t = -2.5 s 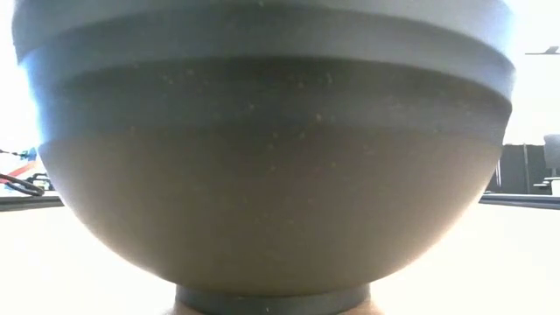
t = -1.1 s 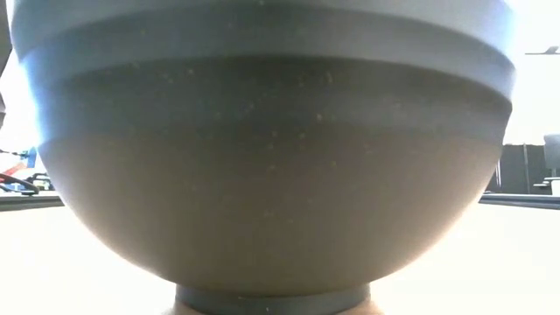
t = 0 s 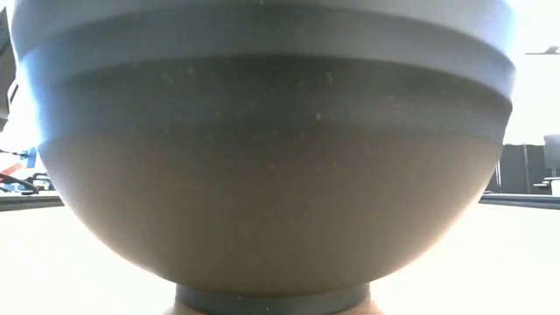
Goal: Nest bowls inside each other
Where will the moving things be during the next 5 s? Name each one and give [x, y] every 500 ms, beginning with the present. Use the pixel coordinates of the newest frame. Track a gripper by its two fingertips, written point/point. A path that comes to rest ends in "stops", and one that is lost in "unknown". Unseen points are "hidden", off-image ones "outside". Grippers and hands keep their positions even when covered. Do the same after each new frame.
black ribbed bowl: [268, 131] [268, 131] [268, 131] [268, 131] [268, 131] [268, 131] [268, 131] [268, 131] [268, 131] [269, 131] [274, 63]
right gripper: outside outside outside outside outside outside outside outside [523, 77]/[446, 35] [511, 115]/[459, 74] outside

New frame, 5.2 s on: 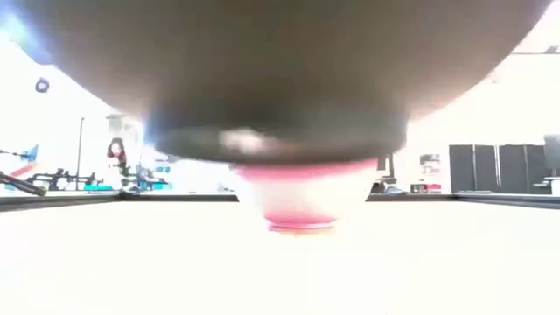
black ribbed bowl: [277, 18] hidden hidden [310, 2] [308, 11] [305, 22] [299, 28] [299, 36] [306, 41] [309, 42] [311, 43]
right gripper: outside outside outside outside outside [375, 34]/[361, 28] [371, 42]/[357, 35] [369, 46]/[355, 39] stops

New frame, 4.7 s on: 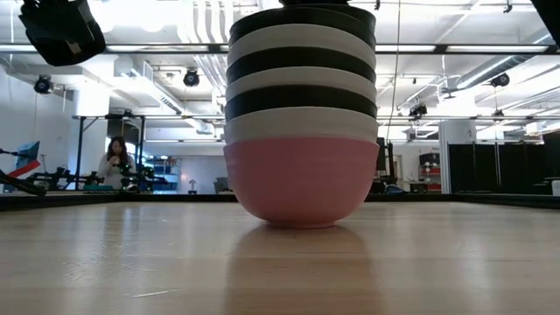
left gripper: outside outside outside outside outside [165, 33]/[157, 0] [193, 25]/[188, 1] [200, 24]/[198, 9] [193, 32]/[192, 20] stops
right gripper: [366, 47]/[352, 40] [366, 47]/[351, 40] [366, 47]/[346, 39] [367, 42]/[338, 34] [366, 33]/[333, 26] outside [371, 33]/[359, 10] [356, 35]/[346, 17] [336, 36]/[329, 22] stops

